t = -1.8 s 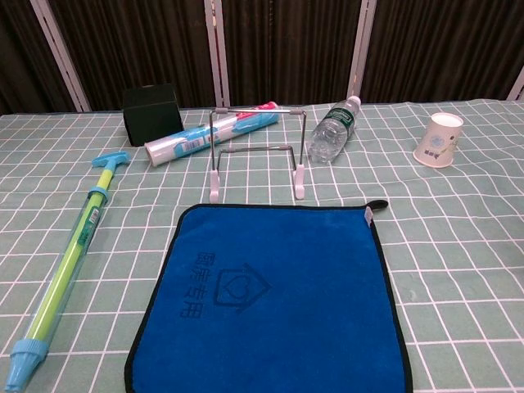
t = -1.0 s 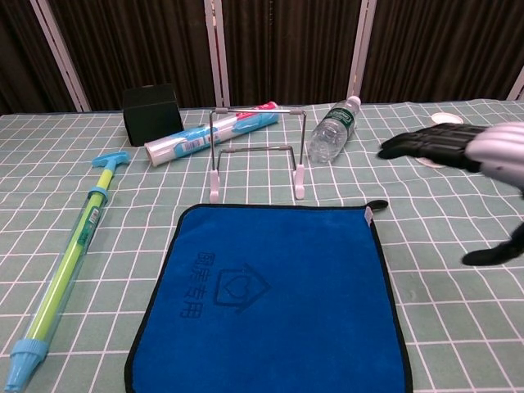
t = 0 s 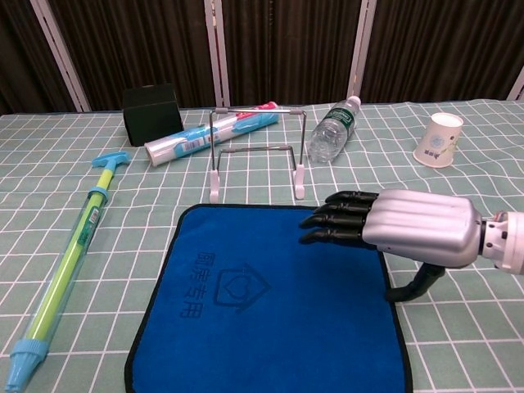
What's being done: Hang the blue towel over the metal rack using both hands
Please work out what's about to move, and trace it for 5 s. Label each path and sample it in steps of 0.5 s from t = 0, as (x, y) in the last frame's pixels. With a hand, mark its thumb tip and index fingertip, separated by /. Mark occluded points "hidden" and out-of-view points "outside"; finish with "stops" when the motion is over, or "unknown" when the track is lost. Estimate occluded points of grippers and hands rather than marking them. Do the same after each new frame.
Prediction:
left robot hand: outside outside outside outside outside outside outside (100, 245)/(150, 193) (142, 269)/(191, 225) (164, 283)/(212, 247) (170, 287)/(215, 256)
right robot hand: (386, 296)/(300, 241) (395, 285)/(309, 235) (391, 292)/(305, 241) (374, 282)/(300, 241) (366, 275)/(324, 258) (369, 275)/(352, 276) (375, 277)/(367, 281) (364, 269)/(354, 274) (362, 262)/(352, 268) (365, 259)/(355, 266) (367, 259)/(359, 265)

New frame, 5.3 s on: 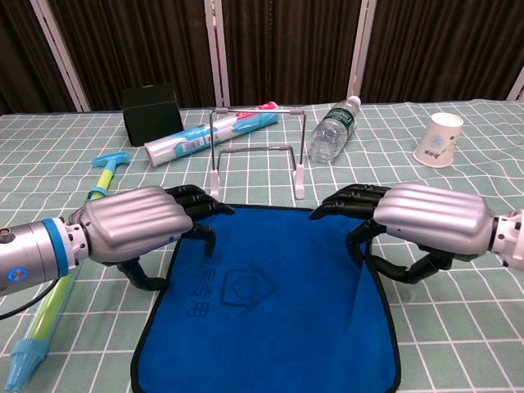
blue towel: (271, 301) (271, 301) (271, 301) (271, 301) (273, 301) (278, 289) (285, 214) (266, 96) (243, 107) (245, 138) (247, 149)
left robot hand: (166, 285)/(208, 254) (164, 281)/(205, 255) (153, 278)/(192, 253) (168, 282)/(206, 258) (180, 278)/(214, 261) (187, 254)/(203, 252) (194, 161)/(212, 150) (179, 44)/(198, 20) (157, 65)/(175, 42) (157, 103)/(176, 83) (149, 114)/(173, 81)
right robot hand: (368, 260)/(360, 267) (369, 260)/(361, 268) (370, 261)/(362, 269) (369, 262)/(361, 270) (370, 260)/(362, 268) (372, 238)/(363, 246) (369, 130)/(356, 134) (343, 11)/(330, 5) (328, 43)/(317, 35) (339, 97)/(325, 84) (353, 114)/(329, 81)

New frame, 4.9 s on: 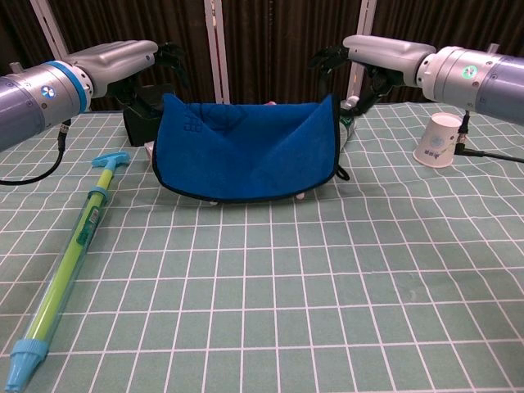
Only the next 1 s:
left robot hand: (161, 114)/(186, 87) (105, 117)/(124, 57) outside
right robot hand: (346, 114)/(323, 93) (385, 117)/(353, 36) outside

